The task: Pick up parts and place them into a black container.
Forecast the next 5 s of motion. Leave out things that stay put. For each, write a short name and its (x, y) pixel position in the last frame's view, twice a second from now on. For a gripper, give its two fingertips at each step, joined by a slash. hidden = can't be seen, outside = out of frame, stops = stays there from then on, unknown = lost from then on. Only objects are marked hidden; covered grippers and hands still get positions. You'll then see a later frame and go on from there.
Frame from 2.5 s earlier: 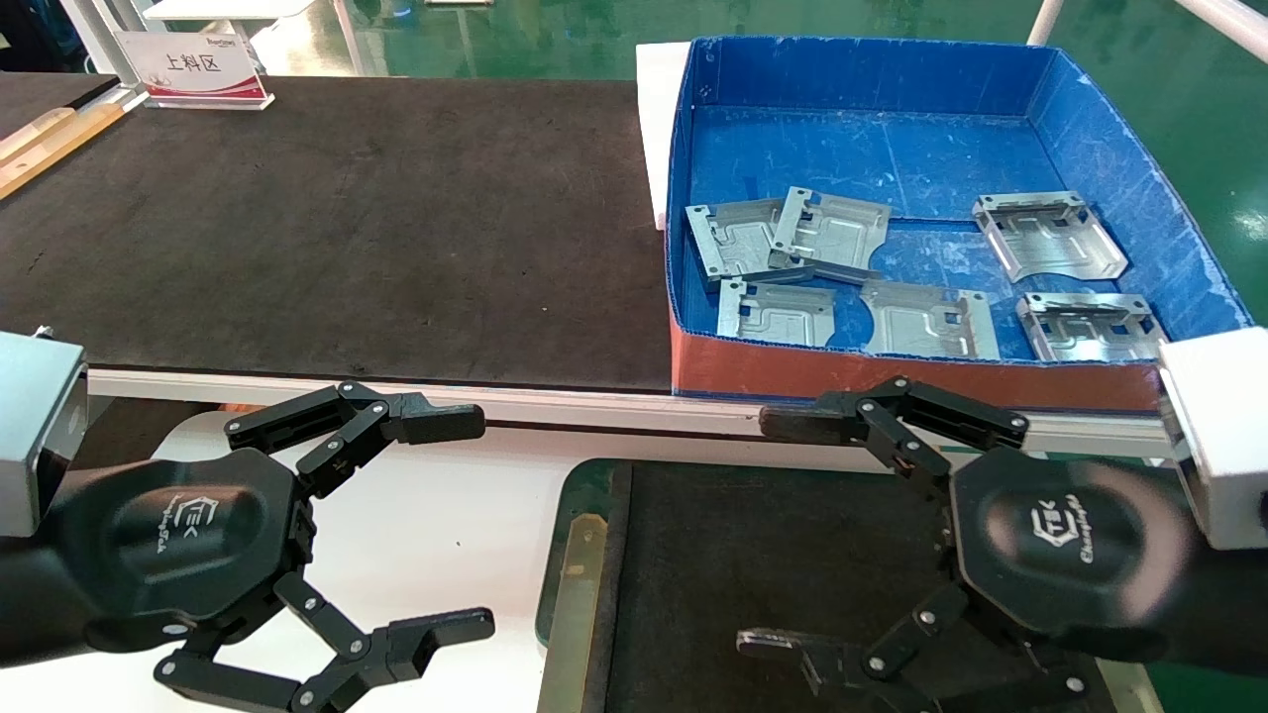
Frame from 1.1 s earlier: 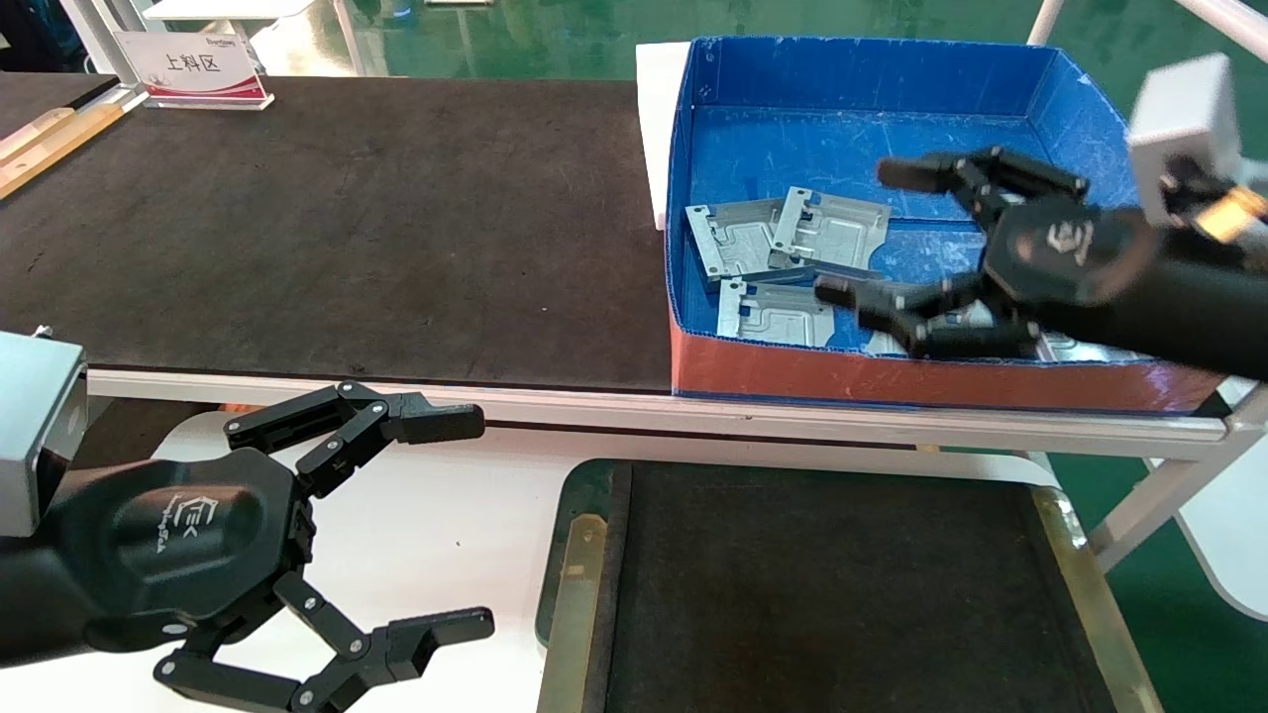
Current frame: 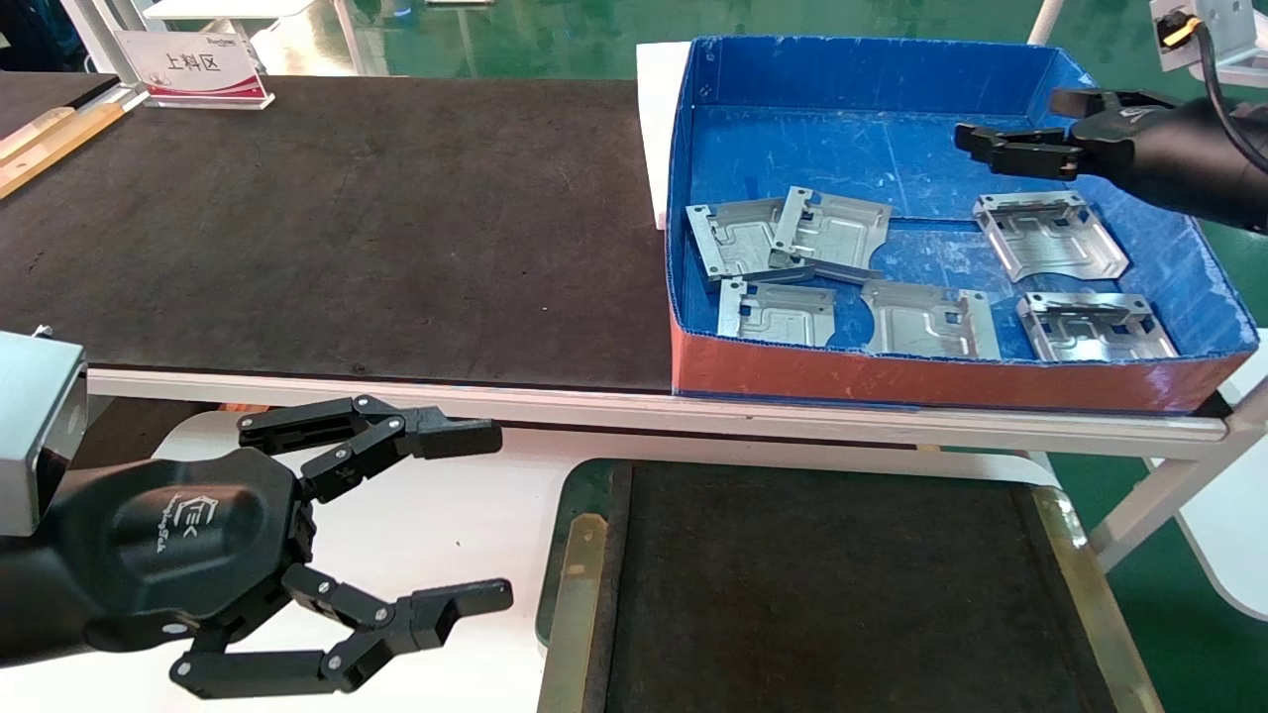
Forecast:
silver metal bracket plate: (1050, 236) (1050, 236) (1050, 236) (1050, 236) (1050, 236) (1051, 236) (1052, 236) (1054, 230) (1048, 195) (1033, 174) (1016, 135)
robot's left gripper: (442, 592)/(439, 460) (457, 558)/(454, 486) (461, 530)/(461, 510) (462, 524)/(461, 516) (462, 524)/(461, 516) (462, 524)/(461, 516) (462, 524)/(461, 516) (462, 524)/(461, 516) (462, 527)/(461, 513) (459, 550)/(456, 492) (444, 587)/(442, 464)
robot's right gripper: (958, 163)/(1026, 139) (979, 198)/(1048, 185) (979, 241)/(1047, 237) (977, 260)/(1044, 257) (974, 266)/(1037, 262) (980, 264)/(1021, 261) (990, 268)/(1005, 267) (992, 262)/(996, 262) (998, 218)/(1002, 217) (983, 199)/(987, 198) (970, 167)/(973, 165)

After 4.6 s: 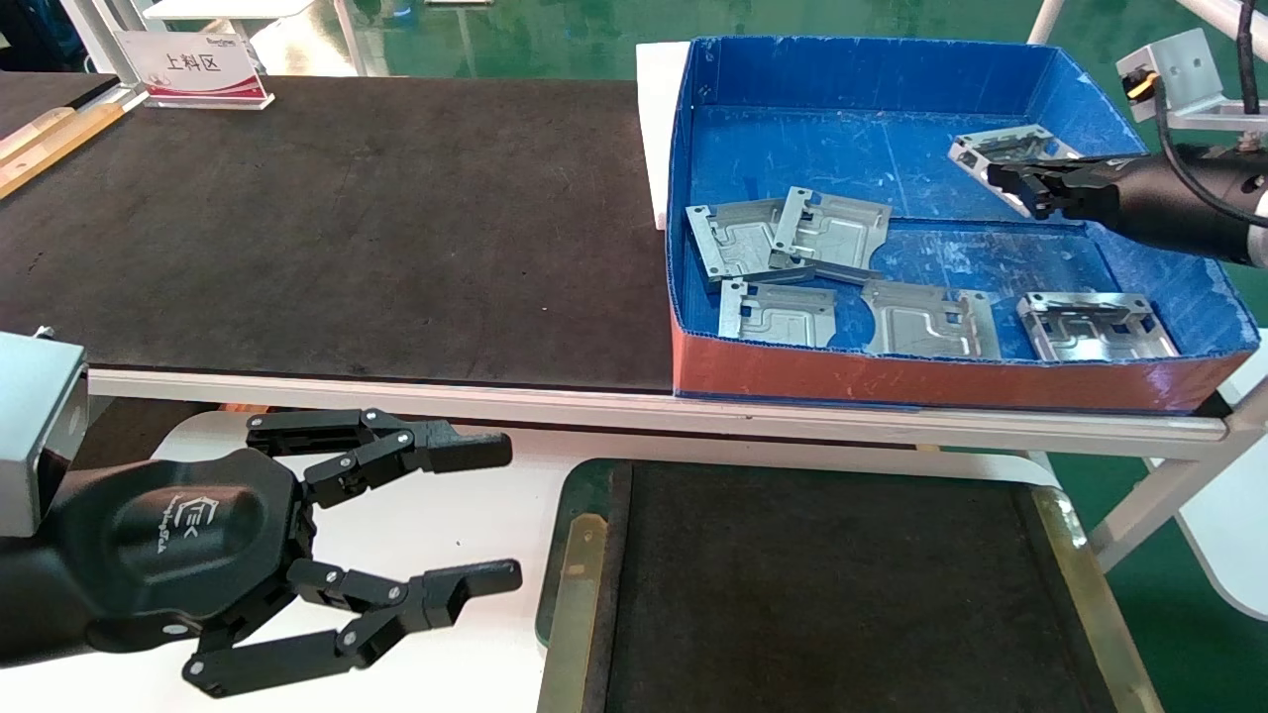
silver metal bracket plate: (1030, 172) (1010, 134) (954, 140) (870, 206) (813, 359) (789, 509) (790, 588) (755, 610) (714, 595) (700, 579) (687, 562)
robot's left gripper: (457, 555)/(455, 488) (442, 591)/(439, 461) (431, 608)/(429, 450) stops
robot's right gripper: (983, 195)/(986, 194) (965, 164)/(969, 162) (921, 171)/(923, 168) (857, 241)/(858, 237) (800, 438)/(801, 432) (779, 600)/(779, 594) (778, 677)/(778, 671) (737, 691)/(737, 686) (698, 676)/(698, 671) (682, 657)/(682, 652) (671, 639)/(671, 634)

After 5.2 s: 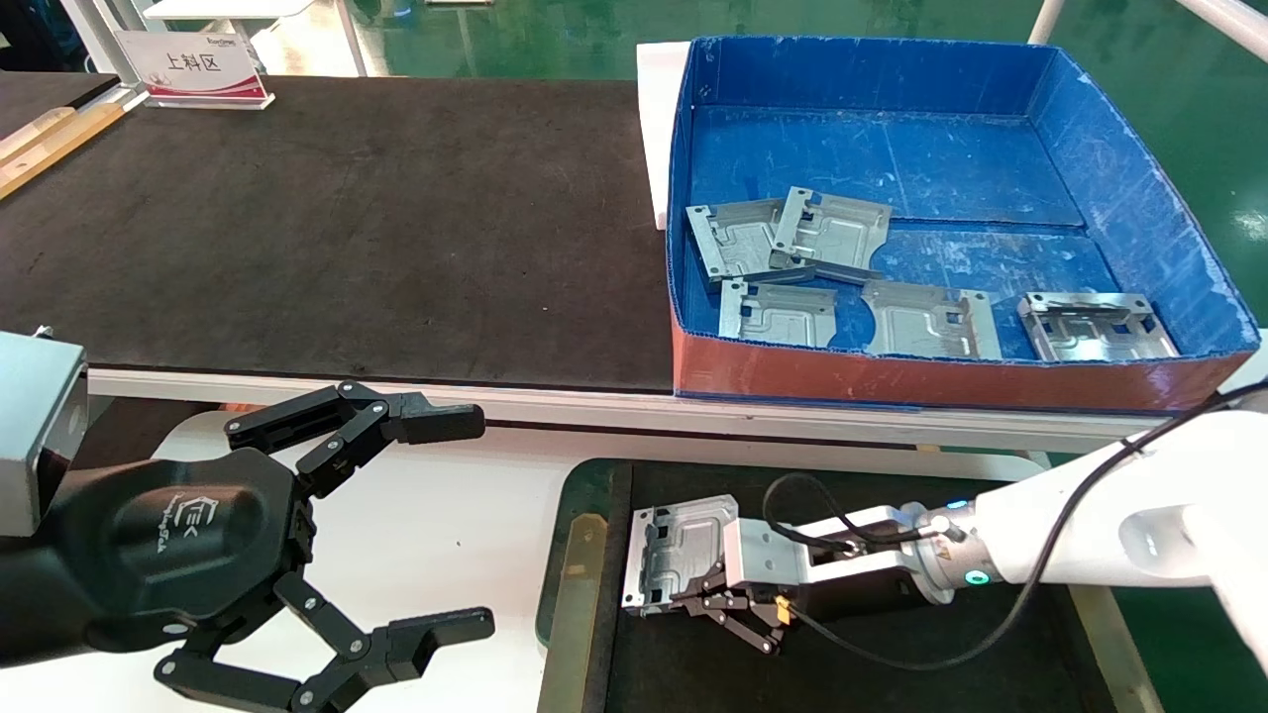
robot's right gripper: (667, 633)/(667, 629) (667, 618)/(667, 614) (669, 611)/(670, 606) (673, 612)/(673, 605) (651, 639)/(650, 608) (642, 590)/(639, 511) (656, 435)/(673, 318) (664, 430)/(685, 308) (681, 468)/(702, 339) (704, 518)/(723, 379) (729, 587)/(745, 430)

